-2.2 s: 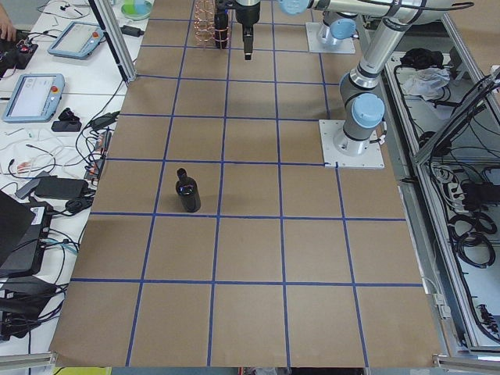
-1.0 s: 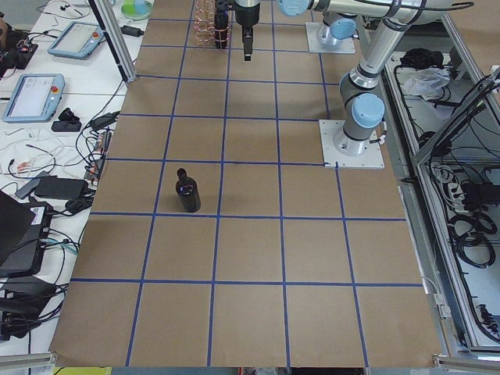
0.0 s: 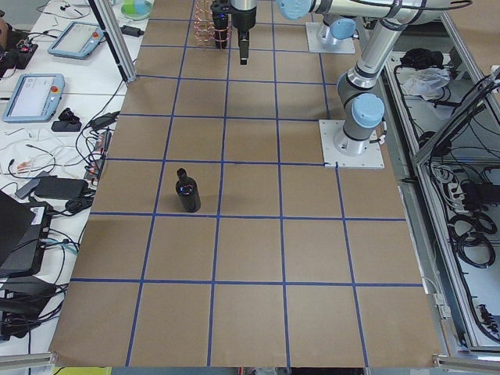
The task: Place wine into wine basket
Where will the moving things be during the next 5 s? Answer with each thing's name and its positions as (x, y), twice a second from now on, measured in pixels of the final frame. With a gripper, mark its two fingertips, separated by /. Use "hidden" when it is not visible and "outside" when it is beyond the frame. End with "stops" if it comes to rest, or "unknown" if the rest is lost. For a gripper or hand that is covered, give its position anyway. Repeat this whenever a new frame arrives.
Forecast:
robot's left gripper: (244, 64)/(242, 47) (236, 77)/(235, 59) (221, 100)/(221, 81) (204, 133)/(207, 112) (188, 160)/(193, 138) (179, 173)/(184, 150) (178, 181)/(183, 159) (175, 186)/(180, 163) (177, 188)/(182, 165) stops

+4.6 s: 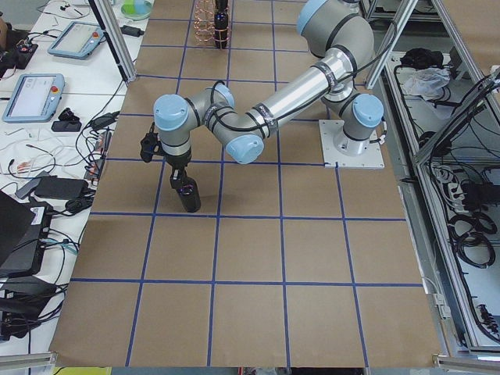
dark wine bottle: (187, 192) (187, 192) (187, 180) (186, 166) (185, 152) (196, 131) (211, 108) (227, 84) (234, 78) (239, 79) (244, 81)
robot's left gripper: (180, 187)/(184, 166) (180, 186)/(184, 168) (180, 185)/(183, 171) (180, 179)/(182, 171) (179, 148)/(180, 140) (188, 103)/(188, 96) (208, 71)/(207, 65) (226, 61)/(225, 56) (235, 65)/(235, 60) (239, 66)/(239, 60) (241, 66)/(241, 61)

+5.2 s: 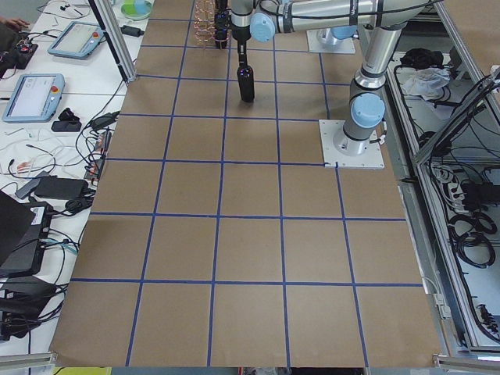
robot's left gripper: (242, 66)/(242, 61) (245, 67)/(245, 62) (246, 68)/(246, 58) (241, 58)/(241, 44) (226, 58)/(227, 42) (225, 72)/(224, 56) (234, 71)/(232, 55) (237, 71)/(235, 55) stops
robot's right gripper: outside outside outside outside (239, 14)/(242, 1) (250, 40)/(255, 29) (250, 60)/(254, 48) (251, 65)/(252, 52) (251, 68)/(252, 56) (251, 68)/(251, 62) (249, 63)/(250, 59)

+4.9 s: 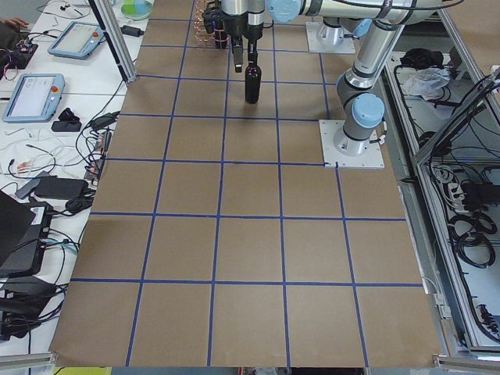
robot's left gripper: (239, 72)/(237, 57) (239, 72)/(237, 57) (240, 73)/(238, 58) (241, 74)/(239, 59) (242, 74)/(240, 59) (243, 74)/(241, 59) (245, 73)/(243, 58) (247, 62)/(248, 48) (246, 60)/(248, 45) (244, 60)/(247, 45) (242, 59)/(245, 44)
robot's right gripper: (250, 65)/(251, 61) (243, 37)/(243, 32) outside outside outside outside outside outside outside outside outside

